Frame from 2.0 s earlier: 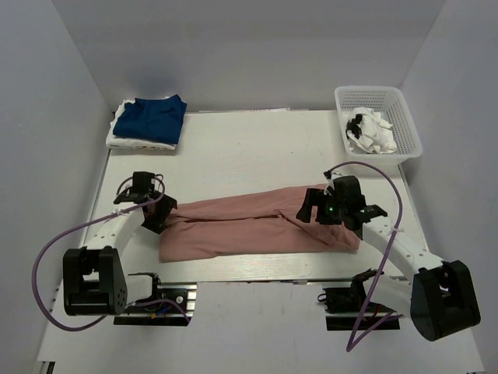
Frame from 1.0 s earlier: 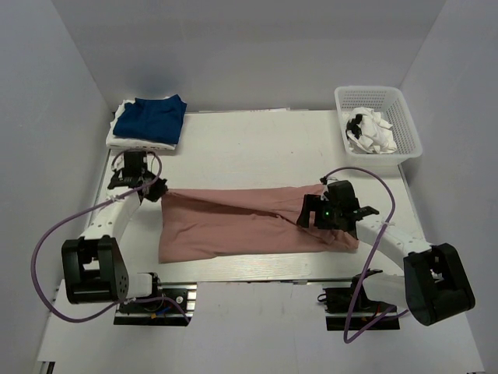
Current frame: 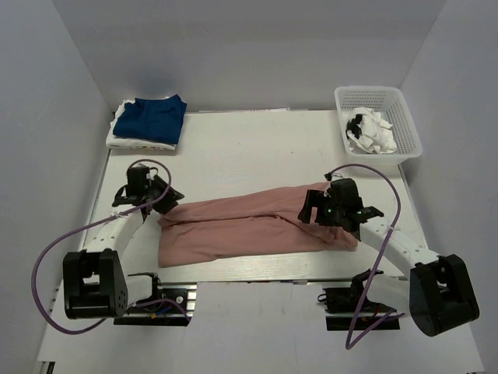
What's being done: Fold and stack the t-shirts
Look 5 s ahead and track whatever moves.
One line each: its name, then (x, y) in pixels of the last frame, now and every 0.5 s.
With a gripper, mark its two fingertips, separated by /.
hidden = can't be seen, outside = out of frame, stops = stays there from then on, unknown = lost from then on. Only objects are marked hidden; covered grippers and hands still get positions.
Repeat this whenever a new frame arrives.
pink printed t-shirt: (257, 225) (256, 222) (245, 202) (244, 202) (248, 200) (269, 189) stops
robot's left gripper: (177, 202)/(183, 196) (185, 230)/(187, 228) (189, 240)/(202, 230) (199, 213)/(221, 206) (215, 235)/(238, 233) (249, 240)/(273, 245) (209, 244)/(235, 240) (195, 257)/(220, 249) (197, 260)/(221, 252) (196, 260)/(221, 253) (207, 253)/(230, 250)
robot's right gripper: (299, 216)/(320, 218) (296, 202)/(317, 208) (276, 150)/(295, 152) (278, 166)/(299, 166) (267, 164)/(286, 166) (271, 140)/(289, 141) (258, 149)/(280, 143) (250, 247)/(269, 240) (249, 255)/(254, 253) (248, 248)/(248, 248) (252, 260)/(274, 256)

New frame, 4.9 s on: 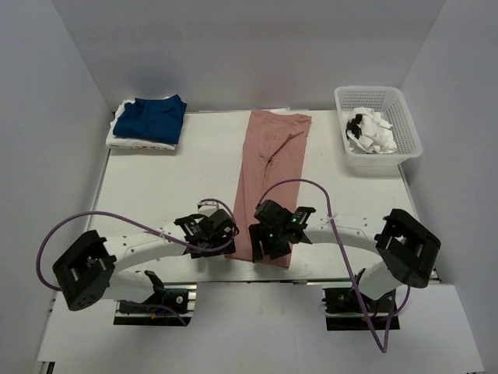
pink printed t-shirt: (269, 189) (269, 189) (269, 189) (270, 184) (270, 170) (271, 160) (271, 159) (271, 159) (272, 159) (272, 159) (270, 165)
robot's left gripper: (206, 253)/(231, 250) (225, 252)/(228, 251) (227, 254)/(227, 254) (230, 239)/(230, 239) (235, 184)/(235, 184) (245, 153)/(245, 153) (247, 152)/(247, 152) (226, 145)/(249, 144) (223, 186)/(242, 185) (233, 194)/(239, 193) (239, 195)/(239, 195)
robot's right gripper: (253, 260)/(270, 257) (265, 259)/(289, 257) (283, 265)/(287, 264) (282, 253)/(282, 253) (287, 203)/(287, 203) (289, 173)/(289, 173) (291, 172)/(292, 172) (274, 165)/(294, 168) (276, 197)/(297, 201) (278, 198)/(294, 207) (288, 209)/(288, 209)

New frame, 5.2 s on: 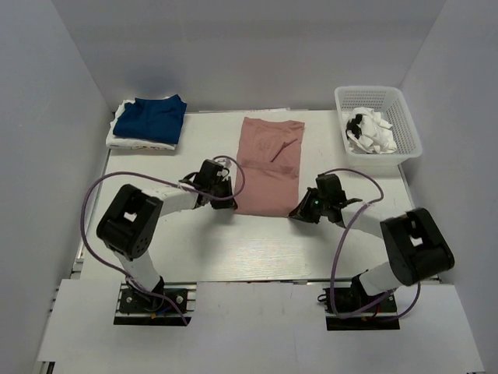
pink printed t-shirt: (269, 168) (259, 184) (254, 184) (253, 181) (252, 176) (253, 172) (253, 172) (251, 171) (239, 167) (204, 150) (188, 131)
robot's left gripper: (236, 206)/(236, 206) (233, 203)/(233, 203) (225, 181)/(225, 181) (221, 160)/(221, 160) (222, 145)/(233, 141) (222, 151)/(241, 146) (220, 165)/(240, 165) (233, 165)/(234, 165) (218, 161)/(218, 161) (188, 127)/(188, 127) (174, 101)/(175, 101)
robot's right gripper: (291, 215)/(291, 215) (295, 221)/(295, 221) (288, 193)/(288, 193) (285, 169)/(285, 169) (282, 150)/(287, 153) (277, 143)/(293, 149) (282, 168)/(299, 172) (286, 173)/(304, 176) (297, 173)/(317, 177) (294, 176)/(314, 180) (292, 173)/(312, 177)

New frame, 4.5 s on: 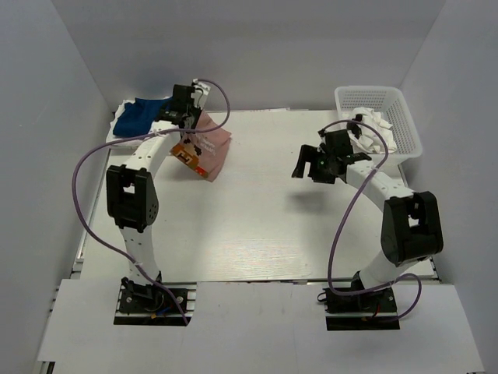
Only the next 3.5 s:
pink printed t-shirt: (202, 148) (187, 130) (172, 112) (162, 114) (155, 113) (152, 113) stops
robot's left gripper: (186, 125)/(187, 125) (173, 100)/(174, 101) (157, 86)/(158, 86) (137, 104)/(137, 104) (121, 106)/(122, 106) (105, 106)/(129, 105) (126, 126)/(150, 120) (166, 172)/(183, 168)
robot's right gripper: (293, 175)/(314, 180) (292, 173)/(312, 177) (289, 173)/(309, 178) (286, 166)/(306, 171) (283, 168)/(303, 173) (280, 168)/(299, 174) (284, 167)/(302, 170) (293, 197)/(310, 198)

